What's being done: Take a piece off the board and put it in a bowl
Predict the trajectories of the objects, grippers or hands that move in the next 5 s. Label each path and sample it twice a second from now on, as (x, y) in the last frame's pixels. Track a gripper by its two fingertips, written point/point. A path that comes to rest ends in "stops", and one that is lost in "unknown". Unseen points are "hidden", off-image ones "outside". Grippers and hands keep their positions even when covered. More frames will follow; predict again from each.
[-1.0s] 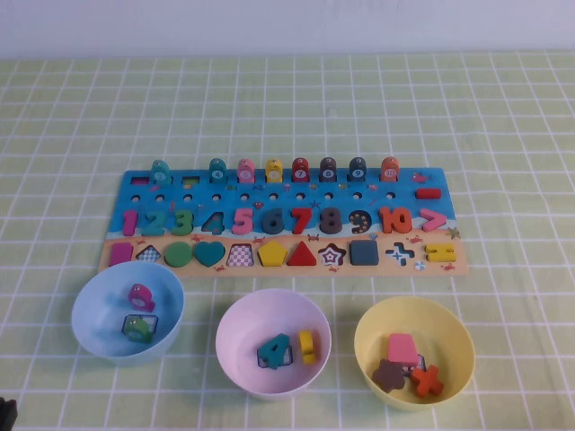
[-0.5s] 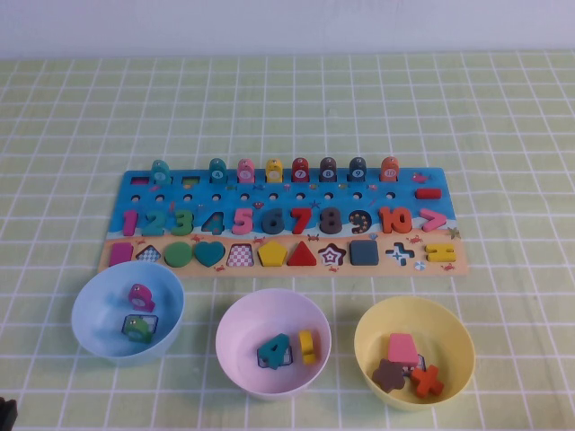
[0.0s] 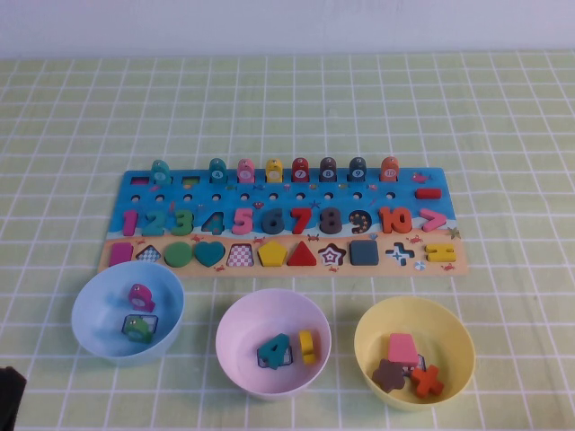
green number 3 piece: (182, 222) (182, 222) (182, 222) (182, 222) (182, 222) (182, 222) (182, 222) (182, 222) (182, 222) (181, 220) (190, 207)
robot's left gripper: (16, 382)/(16, 382) (1, 362)/(1, 362) (16, 327)/(16, 327) (93, 188)/(93, 188) (174, 147)/(174, 147) (160, 156)/(160, 156) (157, 199)/(185, 206) (169, 222)/(197, 227) (175, 223)/(202, 227) (180, 224)/(194, 226) (182, 185)/(196, 189)

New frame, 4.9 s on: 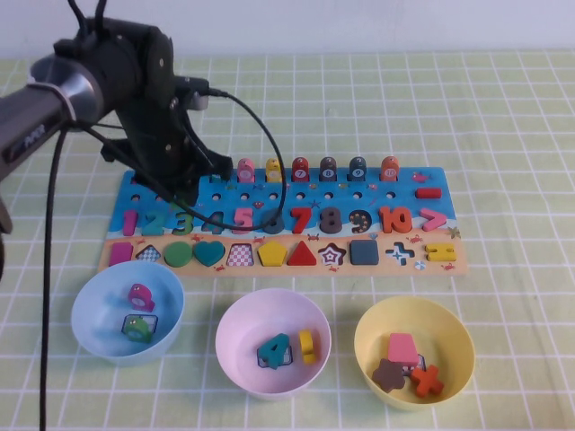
green number 3 piece: (179, 199) (236, 236) hidden (250, 334) (252, 343) stops
robot's left gripper: (177, 195)/(192, 197) (233, 232)/(248, 241) (260, 302)/(274, 312) (262, 319)/(280, 332) (262, 281)/(293, 301) (235, 229)/(236, 229) (217, 233)/(217, 233) (121, 282)/(121, 282) outside outside outside

